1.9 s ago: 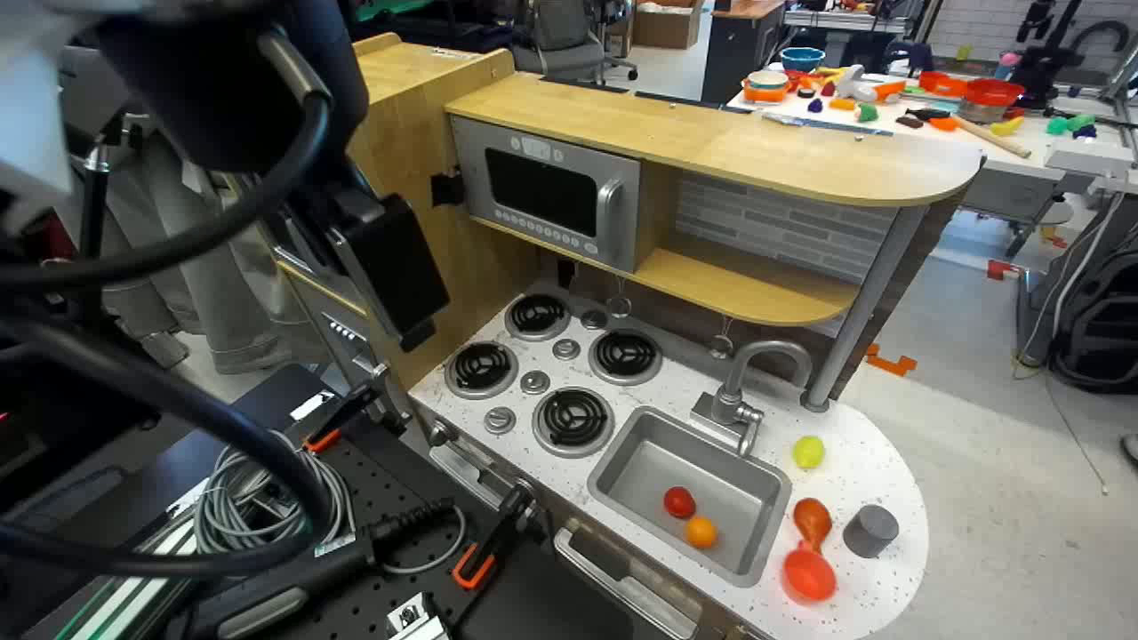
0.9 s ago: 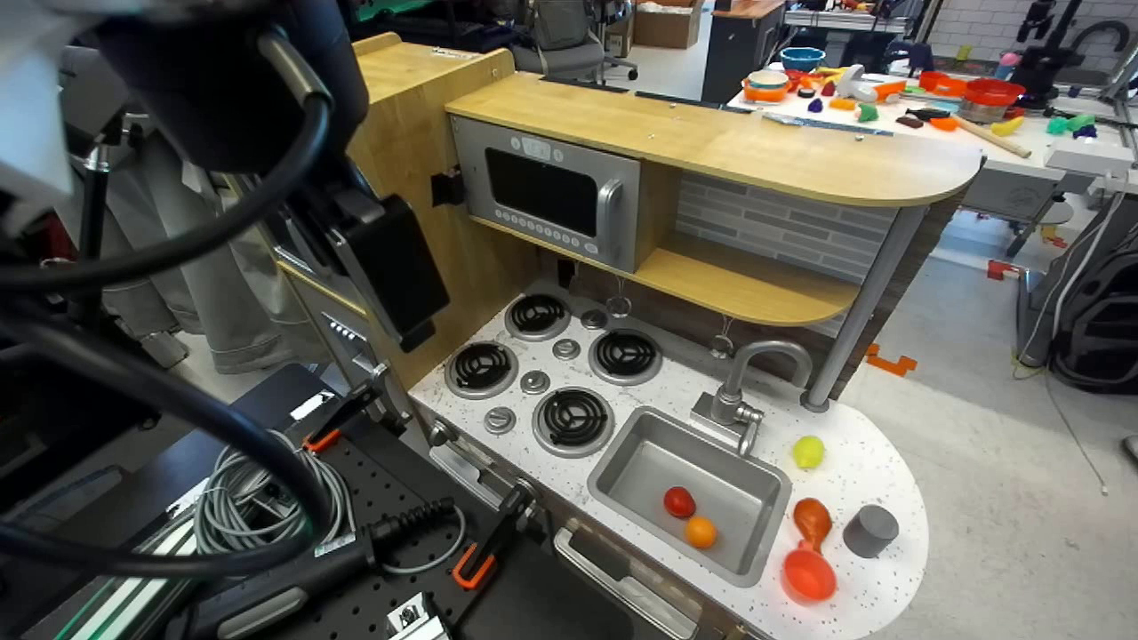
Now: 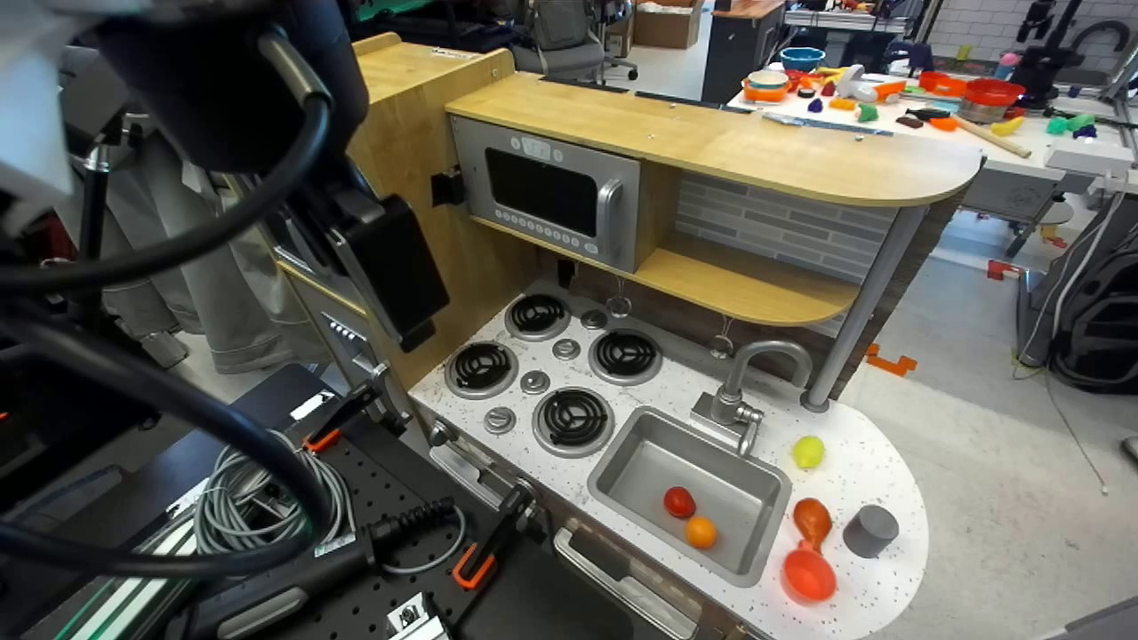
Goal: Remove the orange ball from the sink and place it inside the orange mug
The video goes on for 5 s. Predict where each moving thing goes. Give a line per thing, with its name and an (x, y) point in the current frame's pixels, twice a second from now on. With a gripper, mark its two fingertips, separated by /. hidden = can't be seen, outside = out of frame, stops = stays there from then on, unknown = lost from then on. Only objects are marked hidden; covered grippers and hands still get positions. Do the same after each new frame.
gripper: (418, 338)/(340, 263) (418, 338)/(340, 263) (418, 338)/(340, 263) (418, 338)/(340, 263) (418, 338)/(340, 263) (418, 338)/(340, 263) (418, 338)/(340, 263) (418, 338)/(340, 263) (418, 338)/(340, 263) (421, 336)/(343, 261) (502, 341)/(426, 276)

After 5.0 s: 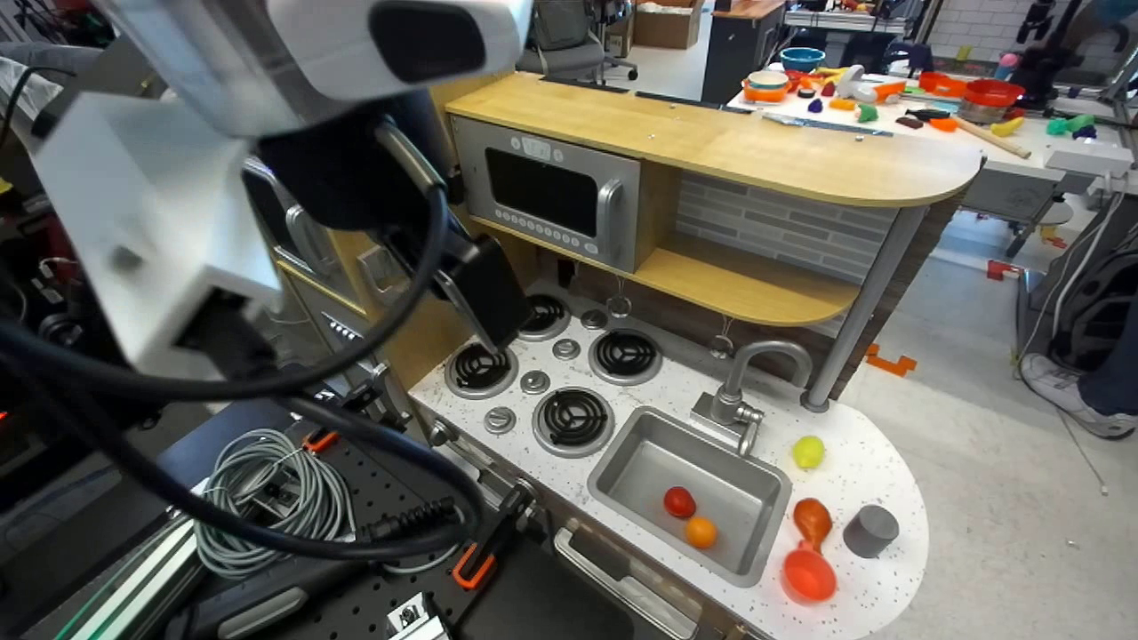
gripper: (502, 341)/(426, 276) (601, 442)/(534, 382) (684, 514)/(619, 453) (734, 588)/(672, 522) (745, 576)/(685, 519) (737, 562)/(679, 514) (734, 558)/(677, 517) (732, 561)/(675, 524) (734, 556)/(677, 521) (728, 570)/(672, 536) (733, 566)/(677, 533)

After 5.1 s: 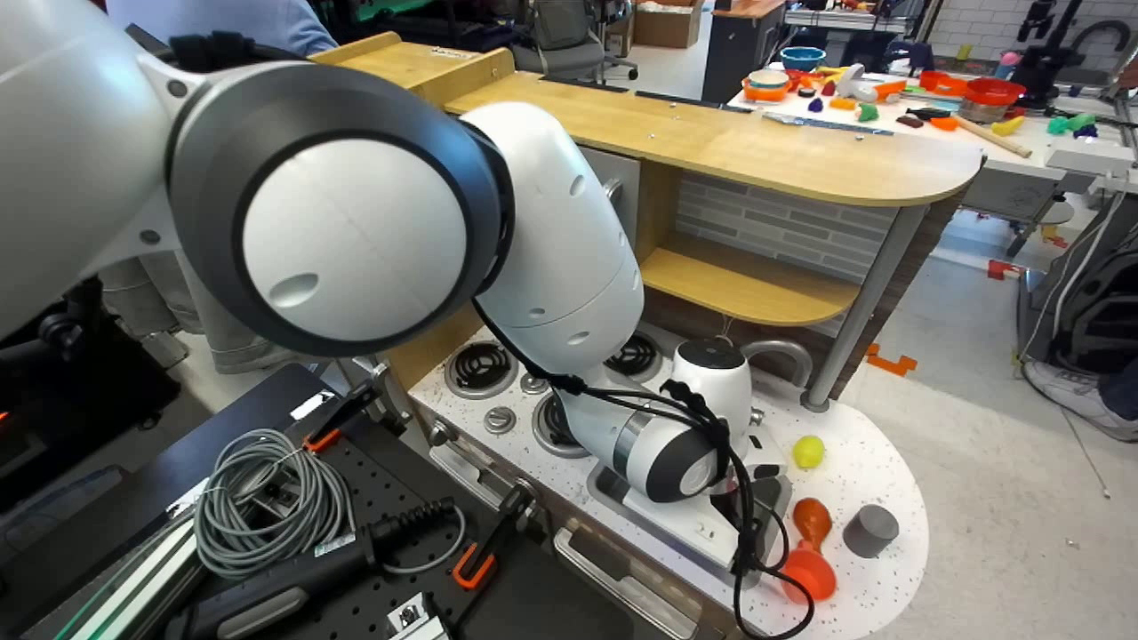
gripper: (734, 564)/(678, 532) (724, 552)/(694, 536) (728, 542)/(701, 527) (743, 503)/(713, 486) (807, 503)/(772, 480) (860, 576)/(822, 543) (849, 618)/(815, 580) (857, 613)/(825, 575) (820, 594)/(794, 559) (819, 581)/(795, 547) (826, 591)/(794, 547)

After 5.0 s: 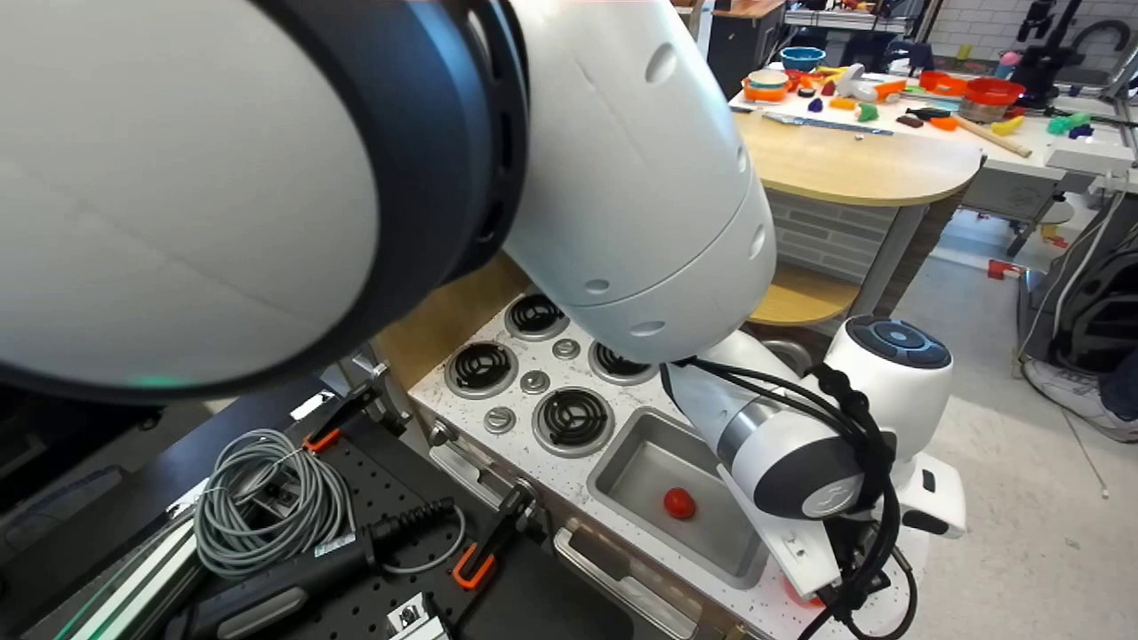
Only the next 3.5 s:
gripper: (826, 591)/(794, 547) (848, 589)/(794, 522) (843, 567)/(777, 503) (795, 564)/(713, 512) (754, 593)/(671, 540) stops

